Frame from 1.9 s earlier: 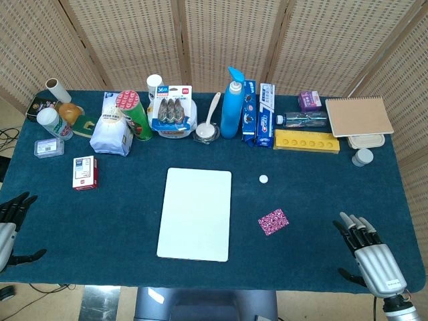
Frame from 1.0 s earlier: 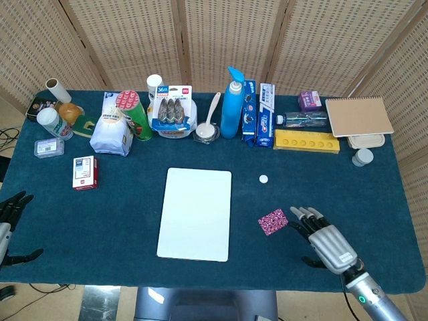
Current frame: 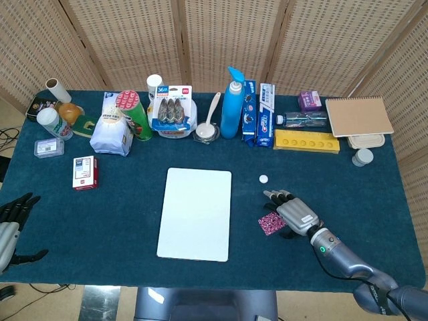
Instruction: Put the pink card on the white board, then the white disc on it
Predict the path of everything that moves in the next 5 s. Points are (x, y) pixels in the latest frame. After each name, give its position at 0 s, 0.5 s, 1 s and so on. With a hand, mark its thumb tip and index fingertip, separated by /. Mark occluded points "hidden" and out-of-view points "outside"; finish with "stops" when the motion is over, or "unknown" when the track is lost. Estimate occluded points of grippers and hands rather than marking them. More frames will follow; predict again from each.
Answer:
pink patterned card: (274, 222) (274, 222) (274, 222) (274, 222) (273, 222) (272, 222) (272, 222) (267, 221) (248, 219) (220, 216) (203, 213)
left robot hand: (47, 251)/(39, 197) (50, 251)/(42, 198) (51, 251)/(45, 198) (51, 251)/(45, 199) (51, 251)/(45, 199) (51, 252)/(45, 199) (51, 252)/(46, 199) (51, 252)/(45, 199) (49, 252)/(43, 198) (44, 252)/(37, 197) (38, 251)/(30, 196)
right robot hand: (280, 234)/(265, 207) (281, 232)/(266, 207) (281, 231)/(267, 207) (280, 231)/(266, 207) (280, 230)/(267, 208) (279, 230)/(267, 209) (278, 231)/(267, 210) (274, 230)/(262, 209) (255, 227)/(244, 207) (228, 224)/(216, 204) (208, 222)/(195, 199)

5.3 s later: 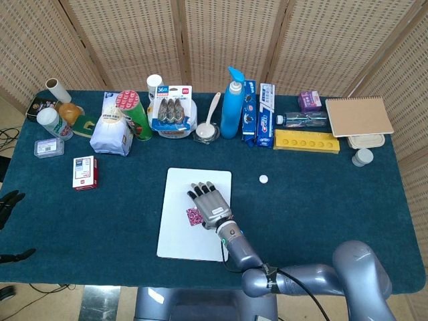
small white disc: (263, 179) (263, 179) (263, 179) (263, 179) (263, 179) (263, 179) (263, 179) (263, 179) (264, 179) (262, 182) (249, 190)
left robot hand: (35, 250)/(25, 195) (39, 251)/(31, 196) (45, 251)/(39, 197) (48, 251)/(42, 197) (48, 249)/(41, 196) (49, 250)/(42, 196) stops
right robot hand: (203, 224)/(189, 194) (228, 208)/(216, 179) (256, 192)/(250, 168) (266, 185)/(262, 164) (267, 183)/(264, 164) (264, 185)/(261, 169) (264, 185)/(262, 171) (264, 185)/(262, 173) (265, 185)/(263, 174) (264, 188)/(261, 176) (252, 196)/(248, 184)

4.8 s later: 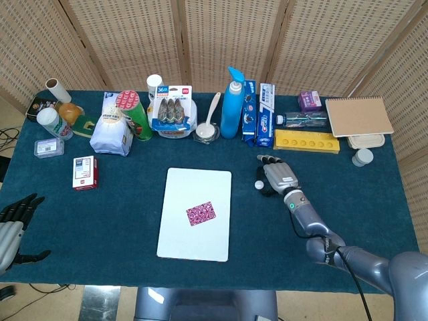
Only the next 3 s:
small white disc: (259, 185) (235, 199) (212, 211) (201, 214) (198, 214) stops
right robot hand: (261, 191)/(258, 179) (239, 204)/(233, 192) (216, 216)/(210, 204) (204, 220)/(199, 208) (202, 221)/(193, 201) (215, 217)/(200, 181) (272, 210)/(265, 165)

